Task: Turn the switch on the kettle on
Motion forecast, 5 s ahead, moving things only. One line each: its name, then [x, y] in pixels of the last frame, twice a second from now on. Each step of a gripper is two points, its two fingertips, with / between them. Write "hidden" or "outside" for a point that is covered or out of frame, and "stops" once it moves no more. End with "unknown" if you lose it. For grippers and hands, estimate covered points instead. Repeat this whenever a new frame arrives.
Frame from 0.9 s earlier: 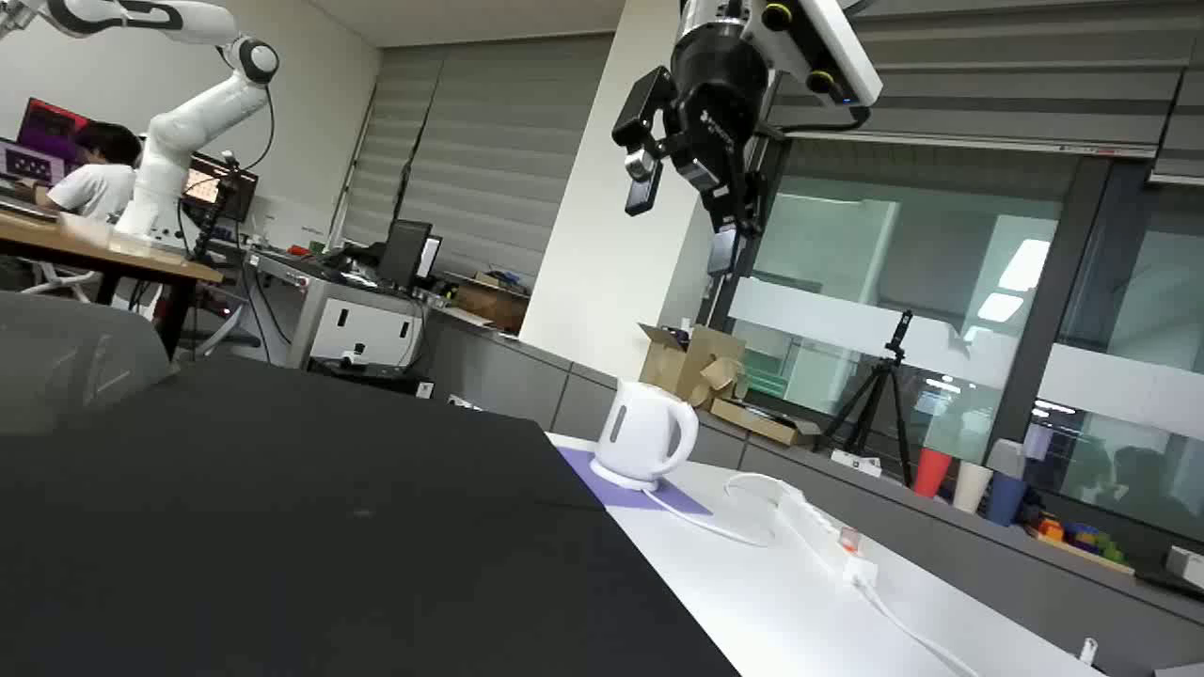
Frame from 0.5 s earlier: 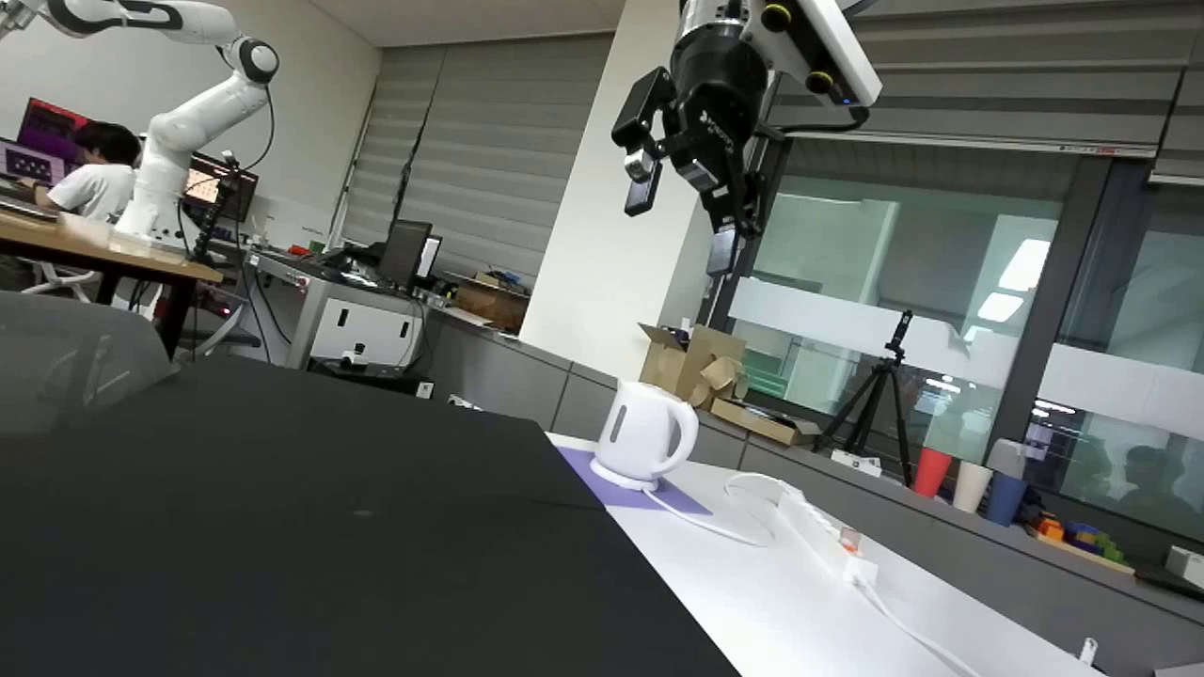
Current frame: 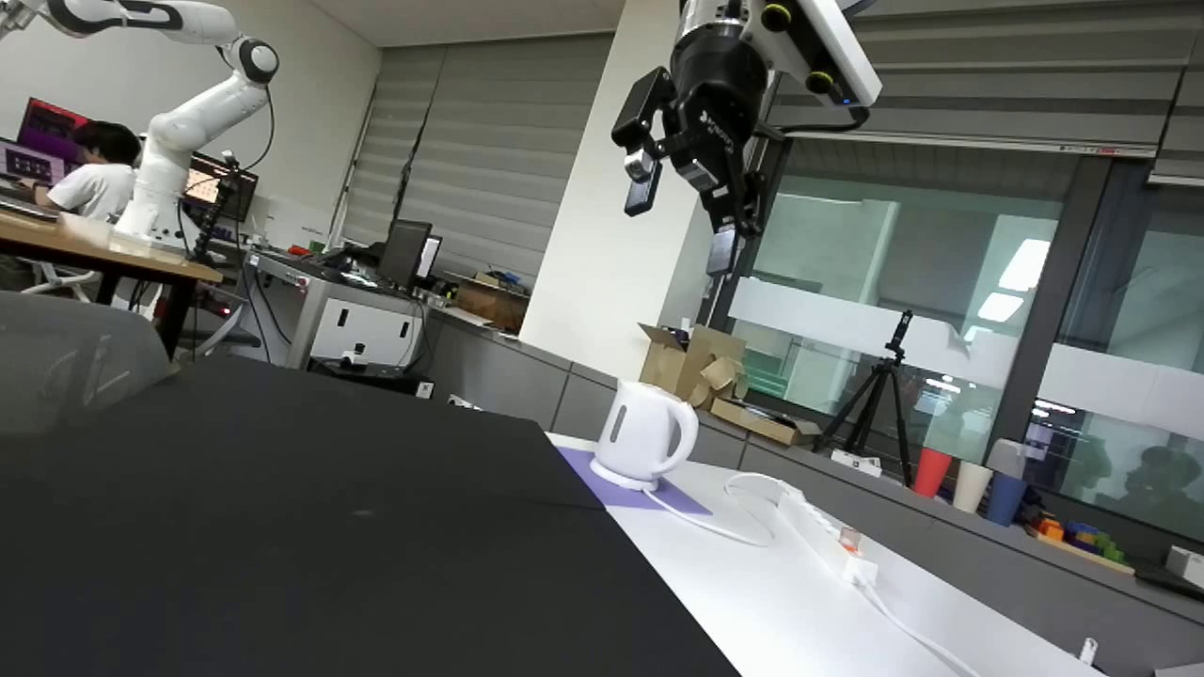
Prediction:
gripper: [714, 274]/[641, 217] [715, 277]/[643, 222] [732, 317]/[685, 292] [731, 357]/[714, 353] [721, 352]/[721, 352] [719, 352]/[718, 352] [719, 356]/[719, 356] [730, 383]/[730, 383] [710, 407]/[710, 407] [706, 409]/[706, 409] [716, 403]/[716, 403]

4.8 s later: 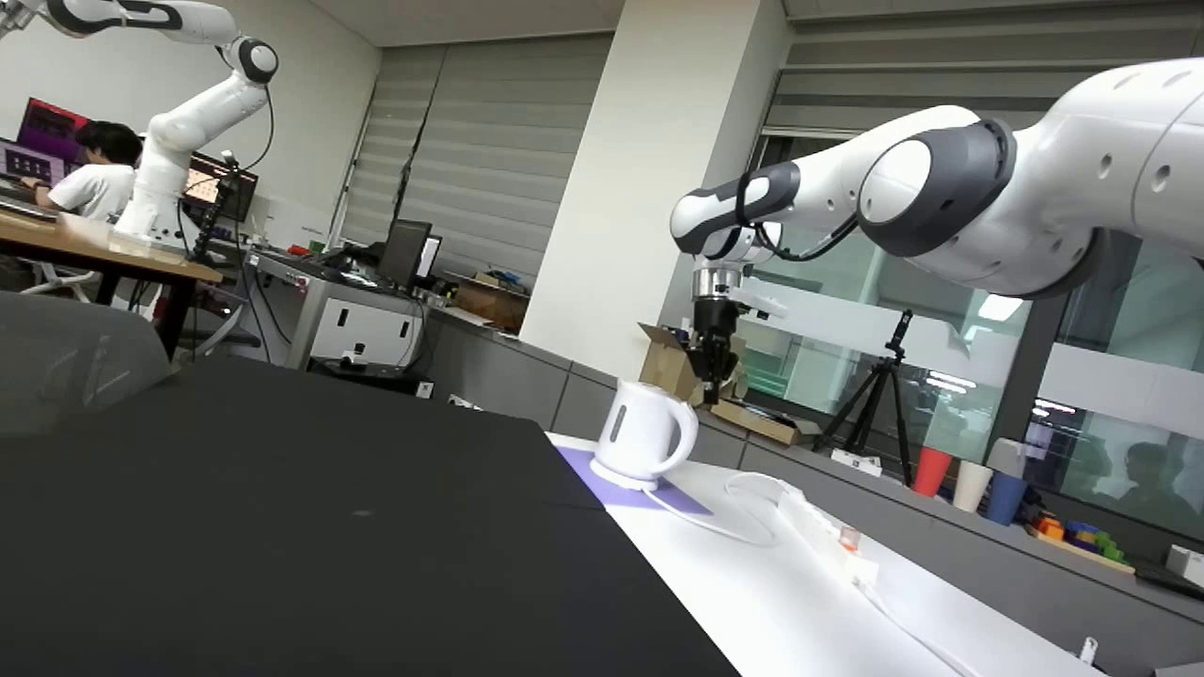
gripper: [711, 405]/[711, 405] [721, 402]/[720, 402] [712, 407]/[712, 407] [702, 407]/[702, 407] [693, 407]/[693, 407] [691, 407]/[691, 407] [680, 400]/[679, 400] [679, 365]/[679, 364] [690, 330]/[690, 330] [702, 329]/[685, 328] [713, 326]/[681, 323]

